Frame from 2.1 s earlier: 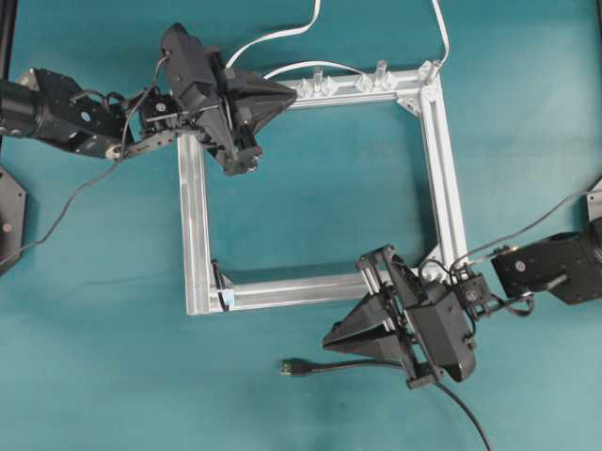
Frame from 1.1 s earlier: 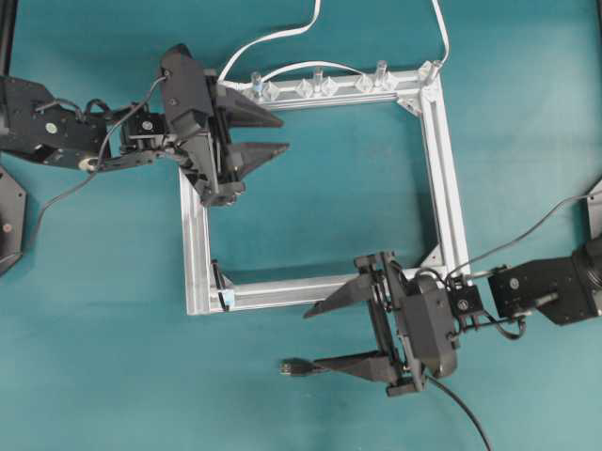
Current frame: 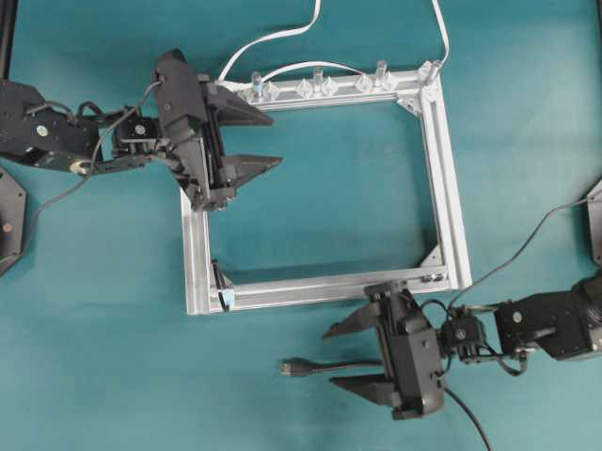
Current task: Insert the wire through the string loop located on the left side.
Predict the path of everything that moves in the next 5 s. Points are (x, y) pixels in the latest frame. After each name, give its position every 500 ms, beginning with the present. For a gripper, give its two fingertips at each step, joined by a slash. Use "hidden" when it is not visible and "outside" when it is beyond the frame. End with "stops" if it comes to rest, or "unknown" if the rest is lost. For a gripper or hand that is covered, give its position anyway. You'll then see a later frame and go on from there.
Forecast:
black USB cable: (391, 366) (391, 366) (392, 368) (394, 375) (397, 373) (401, 372) (401, 365) (403, 348) (405, 343) (409, 317) (413, 304)
robot's left gripper: (270, 116)/(282, 167) (271, 134)/(280, 185) (269, 135)/(279, 187) (270, 136)/(279, 187) (270, 138)/(279, 189) (271, 144)/(279, 196) (271, 145)/(279, 197) (270, 148)/(277, 200) (270, 150)/(277, 201) stops
robot's right gripper: (335, 390)/(325, 337) (320, 402)/(311, 350) (322, 395)/(316, 344) (327, 378)/(326, 369) (328, 379)/(327, 370) (328, 378)/(327, 369) (325, 373)/(323, 364) (322, 353)/(320, 344) (323, 353)/(321, 344) (311, 312)/(310, 303) (311, 295)/(310, 287)

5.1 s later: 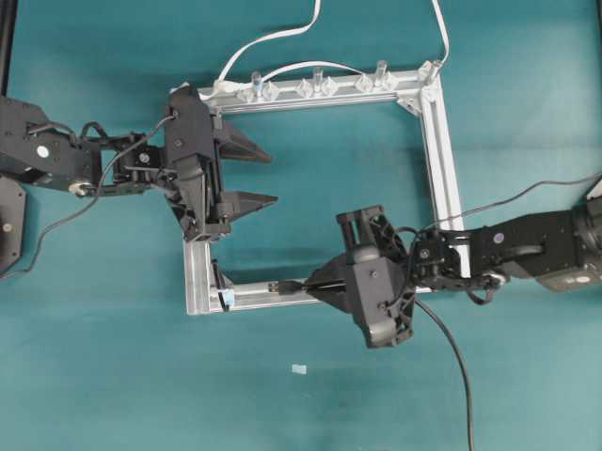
black USB cable: (414, 302) (407, 301) (406, 301) (400, 300) (384, 298) (368, 296) (357, 294) (355, 297) stops
robot's left gripper: (269, 153)/(276, 205) (269, 154)/(276, 206) (269, 153)/(276, 205) (269, 154)/(276, 206) (244, 154)/(250, 207) (204, 160)/(208, 214) (182, 168)/(185, 221) (162, 171)/(164, 224) (149, 170)/(150, 224) (145, 182)/(143, 236) (139, 226)/(130, 281)
robot's right gripper: (309, 293)/(307, 284) (300, 293)/(299, 285) (300, 293)/(299, 284) (300, 293)/(299, 285) (292, 290)/(291, 281) (261, 295)/(260, 286) (239, 293)/(238, 285) (229, 295)/(227, 287) stops

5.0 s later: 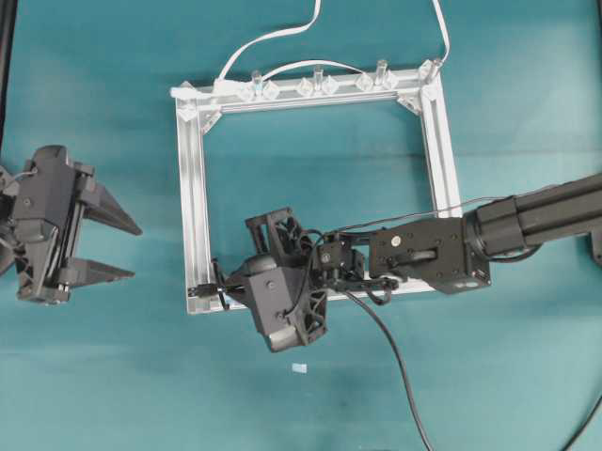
black USB cable: (354, 298) (354, 298) (354, 298) (354, 297) (354, 296) (354, 296) (354, 295) (354, 295) (358, 308) (373, 363) (361, 371)
robot's left gripper: (139, 226)/(130, 280) (151, 239)/(140, 294) (186, 250)/(178, 313) (202, 255)/(199, 317) (213, 264)/(211, 316) (211, 279)/(211, 297) (211, 279)/(212, 296) (211, 279)/(211, 296) (209, 278)/(209, 295) (164, 269)/(164, 286) (117, 271)/(116, 288)
robot's right gripper: (226, 296)/(224, 287) (226, 296)/(224, 287) (226, 296)/(224, 287) (225, 293)/(224, 285) (225, 291)/(224, 283) (224, 290)/(222, 281) (225, 289)/(224, 281) (232, 313)/(222, 257) (235, 317)/(224, 253) stops

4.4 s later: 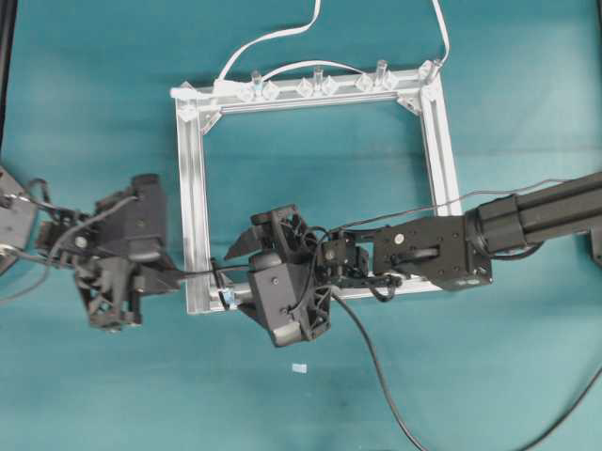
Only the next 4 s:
black USB cable: (375, 362) (363, 369) (351, 377) (339, 384) stops
robot's left gripper: (174, 271)/(174, 288) (127, 266)/(126, 284) (105, 282)/(103, 299) (103, 281)/(101, 299) (107, 263)/(99, 317) (113, 253)/(104, 309) (115, 221)/(109, 279) (109, 211)/(104, 268) (97, 183)/(97, 238)
robot's right gripper: (236, 319)/(224, 255) (236, 319)/(224, 255) (236, 319)/(224, 255) (236, 319)/(224, 255) (236, 320)/(224, 256) (236, 319)/(224, 255) (235, 291)/(226, 223) (227, 274)/(224, 203) (226, 242)/(232, 173)

